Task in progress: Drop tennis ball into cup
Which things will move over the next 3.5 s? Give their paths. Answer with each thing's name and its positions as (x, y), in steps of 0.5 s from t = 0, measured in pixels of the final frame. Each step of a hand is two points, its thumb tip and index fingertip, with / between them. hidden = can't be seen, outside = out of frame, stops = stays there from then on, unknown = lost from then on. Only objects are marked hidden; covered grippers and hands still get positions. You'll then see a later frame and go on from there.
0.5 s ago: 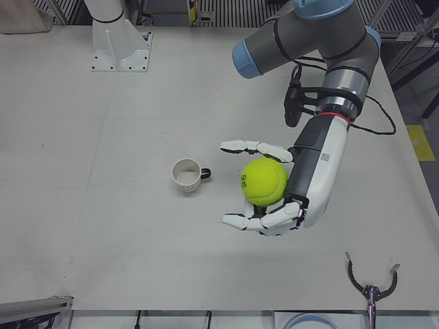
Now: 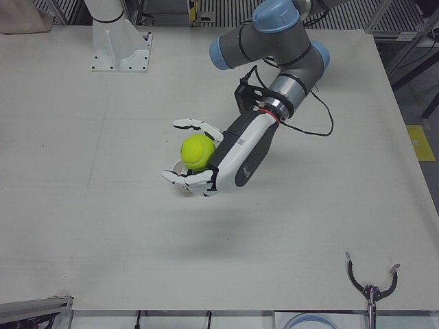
yellow tennis ball: (198, 151) (188, 148) (179, 144) (180, 154) (186, 168) (187, 176) stops
white five-fingered robot hand: (174, 124)/(162, 173) (168, 124)/(155, 176) (162, 124)/(148, 178) (161, 124)/(147, 182) (162, 132)/(154, 201) (164, 149)/(164, 235) (211, 173)/(245, 279) (257, 193)/(324, 315)

